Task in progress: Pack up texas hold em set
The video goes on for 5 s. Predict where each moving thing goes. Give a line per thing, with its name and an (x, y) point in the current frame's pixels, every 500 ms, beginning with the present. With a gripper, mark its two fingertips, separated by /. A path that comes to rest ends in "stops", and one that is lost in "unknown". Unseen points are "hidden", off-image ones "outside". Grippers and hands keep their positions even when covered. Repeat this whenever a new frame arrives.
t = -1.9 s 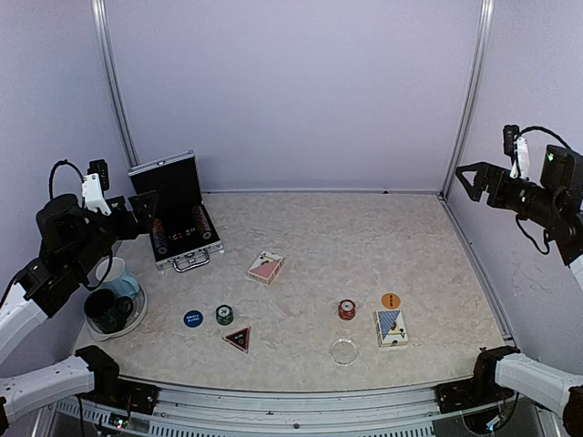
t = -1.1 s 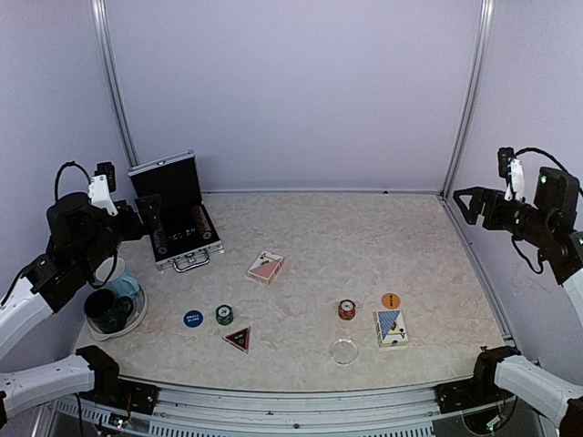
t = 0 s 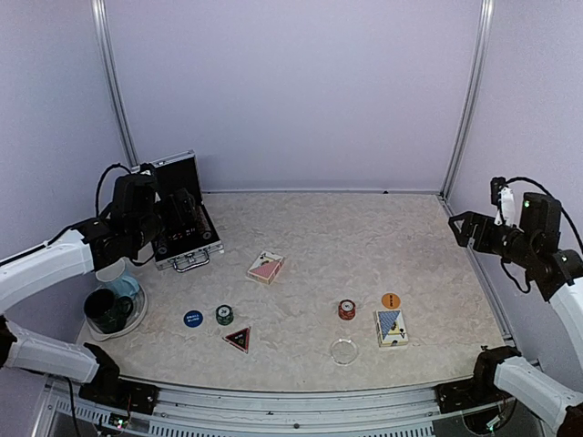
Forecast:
aluminium poker case: (177, 213) (177, 213) (177, 213) (177, 213) (177, 213) (177, 213) (177, 213) (180, 212) (192, 210) (214, 208) (236, 206)
robot's left gripper: (160, 212)/(193, 199) (182, 218)/(215, 206) (203, 218)/(233, 206) (210, 228)/(240, 217) (209, 233)/(239, 223) (212, 235)/(241, 225) (214, 236)/(242, 226) (220, 233)/(246, 224) (233, 231)/(258, 224) (254, 231)/(278, 228) (281, 233)/(304, 233)

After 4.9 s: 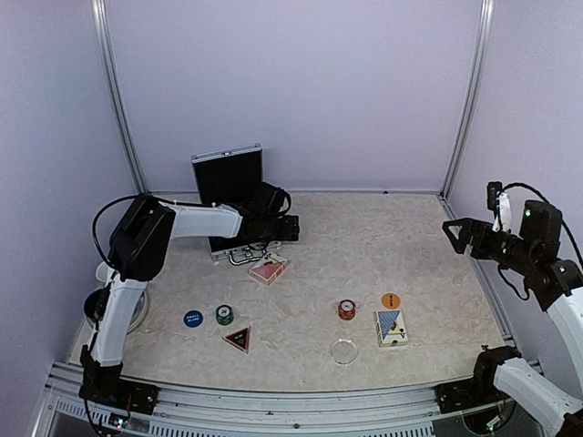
aluminium poker case: (233, 206) (253, 210) (272, 214) (284, 223) (296, 231) (301, 236) stops
red card deck: (270, 269) (278, 277) (286, 285) (286, 296) (287, 308) (288, 315) stops
robot's left gripper: (276, 232)/(300, 232) (301, 238)/(323, 240) (317, 249)/(337, 253) (324, 262)/(344, 267) (332, 274)/(353, 278) (337, 280)/(360, 283) (313, 271)/(347, 276) (278, 295)/(317, 303) (268, 316)/(307, 322) stops

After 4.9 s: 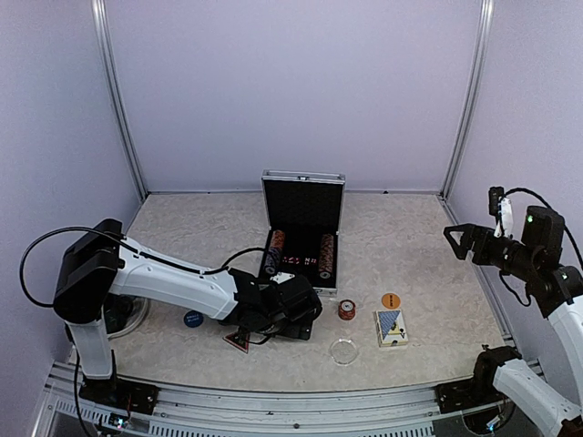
red card deck: (288, 316) (288, 316) (288, 316) (288, 316) hidden hidden hidden hidden (301, 323) stops
robot's left gripper: (268, 316)/(307, 323) (269, 315)/(307, 322) (265, 296)/(304, 307) (266, 308)/(303, 315) (272, 320)/(309, 327) (279, 324)/(316, 333) (279, 316)/(315, 330) (282, 315)/(317, 329) (284, 314)/(314, 326) stops
robot's right gripper: (446, 230)/(472, 234) (445, 230)/(472, 234) (445, 231)/(471, 235) (446, 230)/(472, 234) (446, 230)/(472, 234) (446, 230)/(472, 234) (446, 231)/(472, 235) (445, 232)/(472, 236) (446, 232)/(472, 236) (437, 242)/(459, 247) (426, 256)/(445, 262)

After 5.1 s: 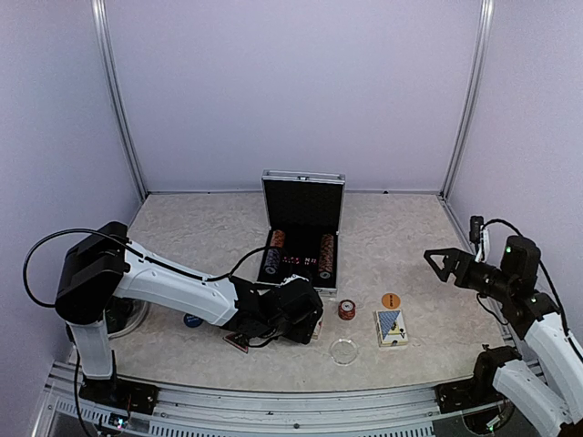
red card deck: (301, 324) (301, 324) (301, 324) (301, 324) (301, 324) (300, 324) (302, 325) (308, 330) (311, 332) stops
robot's left gripper: (283, 314)/(312, 326) (276, 321)/(311, 336) (270, 310)/(304, 324) (294, 293)/(325, 313) (295, 299)/(323, 317) (295, 301)/(324, 317) (288, 308)/(317, 324) (289, 321)/(318, 339) (286, 325)/(314, 344) (287, 328)/(314, 348) (287, 329)/(314, 350)
robot's right gripper: (426, 253)/(445, 259) (427, 249)/(446, 255) (446, 224)/(470, 228) (447, 228)/(471, 231) stops

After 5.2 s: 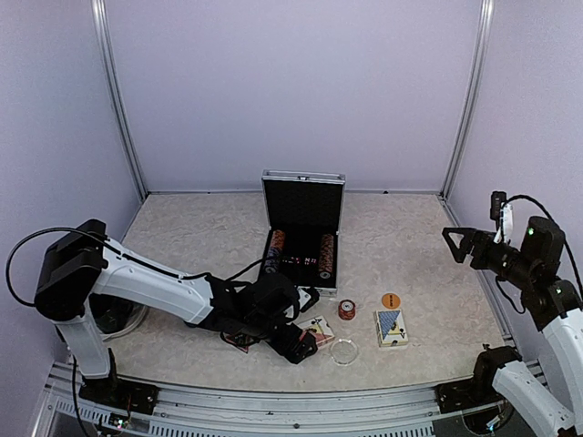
red card deck: (313, 333) (319, 334) (321, 334) (321, 334) (321, 335) (319, 329) (317, 322) (312, 291) (307, 259) (304, 242) (302, 240)
robot's left gripper: (289, 330)/(316, 352) (300, 333)/(326, 359) (295, 329)/(322, 356) (294, 320)/(320, 347) (298, 325)/(321, 351) (302, 325)/(318, 344) (300, 319)/(316, 339) (305, 293)/(320, 316) (291, 253)/(304, 276) (293, 232)/(303, 256) (294, 232)/(301, 255)

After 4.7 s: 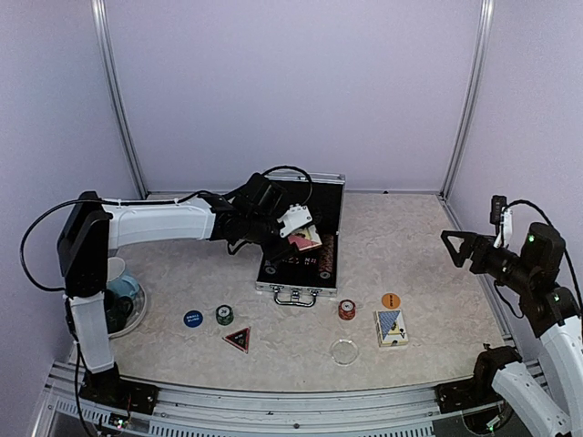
robot's left gripper: (290, 231)/(299, 254) (293, 232)/(299, 255) (292, 232)/(297, 254) (293, 235)/(299, 257) (292, 225)/(300, 253) (287, 223)/(297, 250) (285, 231)/(292, 253) (281, 232)/(289, 252) (287, 237)/(294, 254) (289, 236)/(296, 251) (286, 223)/(292, 232)

